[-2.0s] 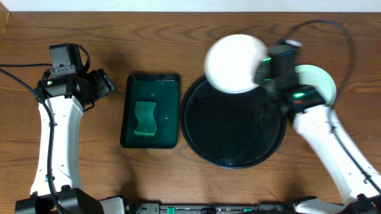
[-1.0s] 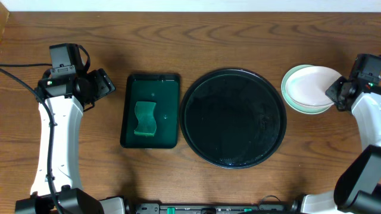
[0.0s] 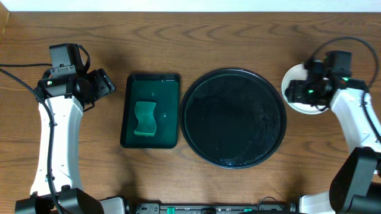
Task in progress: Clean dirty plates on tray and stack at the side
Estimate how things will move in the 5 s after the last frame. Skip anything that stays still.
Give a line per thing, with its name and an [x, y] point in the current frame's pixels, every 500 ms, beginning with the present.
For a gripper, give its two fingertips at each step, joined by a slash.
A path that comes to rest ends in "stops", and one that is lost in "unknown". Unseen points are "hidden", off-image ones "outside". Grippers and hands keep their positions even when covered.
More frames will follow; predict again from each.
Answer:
robot's right gripper: [284, 93]/[302, 95] [275, 98]/[303, 96] [276, 98]/[303, 96] [276, 96]/[304, 94] [279, 83]/[313, 77] [294, 86]/[336, 77] [315, 120]/[367, 113] [309, 125]/[359, 121] [301, 116]/[347, 113] [280, 121]/[314, 118] [279, 123]/[312, 120]

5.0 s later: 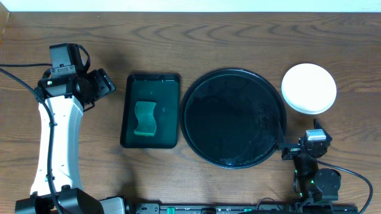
robot's left gripper: [85, 95]/[107, 83] [85, 95]/[107, 83] [85, 95]/[107, 83] [85, 95]/[107, 83] [61, 92]/[88, 78] [51, 116]/[82, 102] [43, 155]/[79, 145] [55, 180]/[89, 175] [46, 151]/[83, 149] [48, 127]/[84, 130] [80, 114]/[108, 115]

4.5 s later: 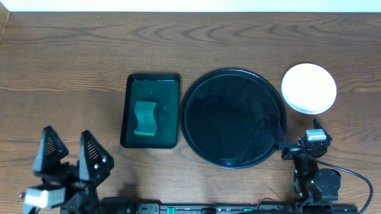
robot's left gripper: [48, 127]/[84, 130] [80, 114]/[108, 115] [93, 114]/[118, 112] [106, 124]/[128, 119] stops

